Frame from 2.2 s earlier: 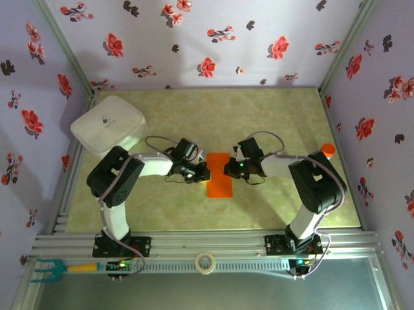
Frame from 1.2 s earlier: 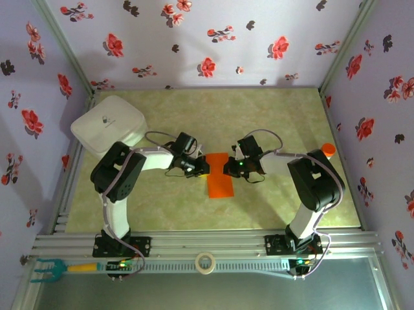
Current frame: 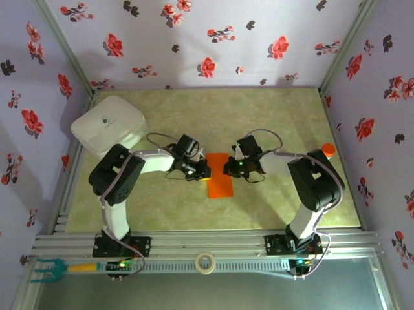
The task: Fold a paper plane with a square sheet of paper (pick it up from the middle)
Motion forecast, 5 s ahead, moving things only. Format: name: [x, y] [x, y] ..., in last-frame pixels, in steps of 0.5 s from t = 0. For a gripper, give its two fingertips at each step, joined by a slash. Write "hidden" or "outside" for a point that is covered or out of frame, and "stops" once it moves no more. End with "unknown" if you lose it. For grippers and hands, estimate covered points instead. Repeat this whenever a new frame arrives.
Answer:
robot's left gripper: [211, 177]/[211, 177] [212, 168]/[212, 168] [212, 165]/[212, 164] [212, 160]/[212, 160] [212, 160]/[212, 160] [212, 160]/[212, 160] [212, 160]/[212, 160] [212, 160]/[212, 160] [212, 160]/[212, 160] [209, 152]/[215, 150] [205, 159]/[210, 160]
robot's right gripper: [225, 173]/[225, 173] [225, 173]/[225, 173] [225, 173]/[225, 173] [225, 173]/[226, 173] [231, 170]/[237, 174] [232, 188]/[238, 193] [230, 188]/[235, 192] [226, 184]/[232, 188] [224, 175]/[229, 179] [225, 174]/[226, 175] [223, 169]/[225, 172]

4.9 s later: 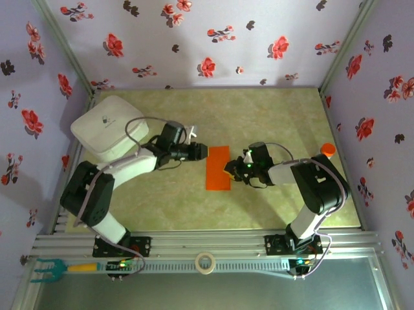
robot's left gripper: [203, 153]/[209, 152] [217, 174]/[223, 179] [226, 181]/[232, 192] [223, 179]/[229, 190] [225, 184]/[226, 185] [223, 175]/[223, 176] [224, 176]/[224, 177] [223, 177]/[223, 177] stops
robot's right gripper: [224, 170]/[226, 172] [223, 169]/[224, 170] [224, 168]/[225, 170] [223, 168]/[225, 169] [223, 168]/[225, 170] [234, 163]/[237, 167] [234, 177]/[234, 178] [226, 174]/[227, 175] stops

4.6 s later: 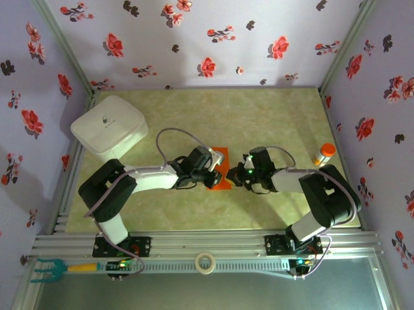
robot's right gripper: [225, 178]/[225, 178] [224, 175]/[224, 176] [223, 175]/[224, 175] [224, 176]/[224, 176] [226, 180]/[226, 180] [233, 183]/[233, 183] [233, 183]/[234, 183] [234, 183]/[234, 183] [230, 180]/[230, 181] stops

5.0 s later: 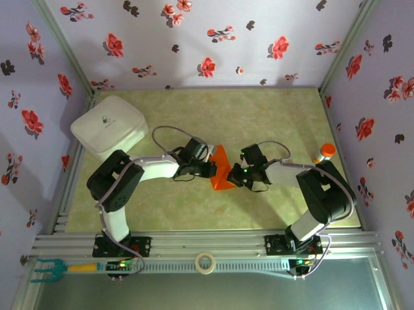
robot's right gripper: [228, 180]/[229, 181] [228, 181]/[229, 181] [229, 181]/[229, 181] [229, 181]/[229, 181] [231, 178]/[231, 178] [221, 170]/[221, 170] [220, 174]/[220, 174] [222, 171]/[223, 171] [225, 171]/[225, 171] [227, 166]/[227, 166] [231, 166]/[231, 166]

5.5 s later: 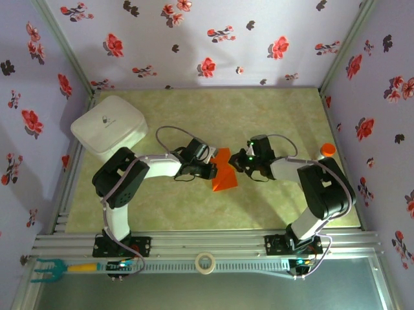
robot's left gripper: [215, 174]/[216, 174] [215, 174]/[216, 174] [208, 169]/[214, 170] [219, 176]/[219, 176] [222, 183]/[222, 183] [219, 186]/[220, 186] [217, 189]/[217, 189] [212, 193]/[213, 193] [220, 181]/[220, 181] [217, 185]/[217, 185] [216, 185]/[217, 185]
robot's right gripper: [229, 163]/[229, 163] [222, 176]/[222, 176] [222, 175]/[222, 175] [222, 174]/[222, 175] [222, 175]/[222, 175] [222, 174]/[223, 175] [223, 175]/[223, 175] [223, 174]/[223, 175] [223, 174]/[223, 175] [224, 174]/[224, 175] [220, 178]/[220, 178]

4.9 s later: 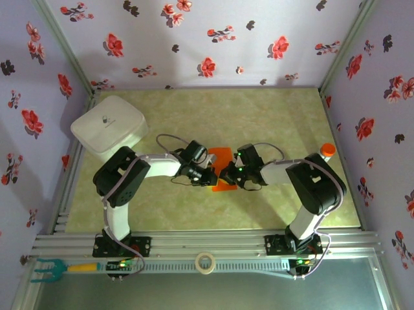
robot's left gripper: [217, 185]/[217, 185] [216, 185]/[217, 185] [216, 185]/[217, 185] [216, 185]/[216, 185] [222, 175]/[223, 175] [220, 183]/[220, 183] [215, 188]/[216, 188] [212, 190]/[212, 190] [214, 185]/[215, 185] stops
robot's right gripper: [219, 178]/[220, 178] [229, 171]/[230, 171] [237, 162]/[237, 162] [227, 171]/[227, 172] [227, 171]/[227, 171] [227, 171]/[227, 171] [227, 171]/[227, 171] [227, 171]/[227, 171] [227, 171]/[227, 171] [219, 175]/[219, 176] [223, 175]/[223, 175]

